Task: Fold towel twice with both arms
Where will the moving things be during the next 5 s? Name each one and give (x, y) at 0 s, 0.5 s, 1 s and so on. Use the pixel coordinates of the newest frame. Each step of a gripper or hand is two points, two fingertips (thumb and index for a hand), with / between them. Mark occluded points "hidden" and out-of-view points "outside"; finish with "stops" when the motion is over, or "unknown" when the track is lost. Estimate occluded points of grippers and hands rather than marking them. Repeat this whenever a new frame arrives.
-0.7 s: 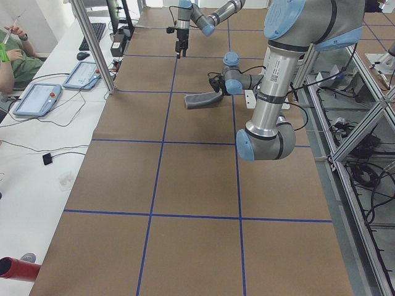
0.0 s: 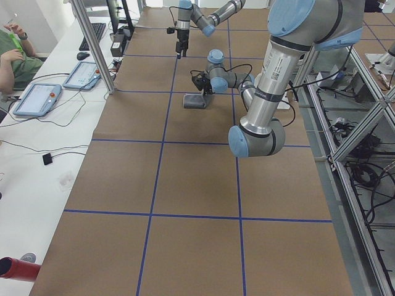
grey towel: (197, 101) (195, 101) (194, 101) (192, 100) (191, 100) (189, 100) (188, 101) stops
hand on the left: (19, 51)/(25, 59) (19, 51)/(24, 59) (19, 51)/(24, 59) (18, 50)/(24, 58) (16, 50)/(23, 57) (15, 49)/(22, 56) (15, 49)/(23, 56) (16, 49)/(23, 56) (17, 49)/(23, 56) (28, 54)/(34, 60) (38, 58)/(45, 63)
hand on the right: (4, 27)/(10, 26) (3, 26)/(10, 26) (3, 26)/(9, 25) (3, 26)/(10, 25) (4, 27)/(12, 22) (5, 28)/(14, 20) (5, 29)/(15, 19) stops
robot's left gripper: (206, 93)/(205, 93) (195, 94)/(195, 94) (194, 92)/(193, 92) (193, 90)/(193, 90) (190, 90)/(190, 90) (189, 89)/(189, 89) (183, 90)/(183, 90) (181, 92)/(181, 92) (180, 95)/(179, 95) (181, 100)/(173, 92) (182, 100)/(173, 90)

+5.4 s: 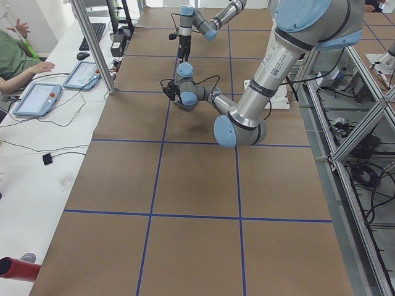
hand on the left: (48, 62)/(55, 65) (47, 62)/(55, 65) (47, 62)/(54, 65) (47, 62)/(55, 65) (47, 62)/(55, 65) (46, 62)/(54, 65) (45, 61)/(53, 65) (18, 55)/(27, 55) (8, 56)/(16, 53) (12, 60)/(20, 58) (13, 59)/(21, 58)
robot's left gripper: (181, 103)/(172, 93) (180, 106)/(171, 95) (175, 101)/(166, 91) (159, 101)/(151, 88) (142, 139)/(140, 123) (140, 180)/(146, 163) (147, 209)/(158, 190) (155, 229)/(166, 209) (168, 208)/(176, 188) (175, 216)/(181, 195) (175, 216)/(181, 195)
robot's right gripper: (182, 65)/(187, 62) (182, 64)/(187, 62) (179, 62)/(184, 59) (172, 51)/(176, 48) (171, 37)/(173, 30) (178, 21)/(178, 15) (186, 8)/(186, 3) (191, 8)/(191, 3) (195, 7)/(195, 3) (196, 4)/(197, 0) (198, 4)/outside

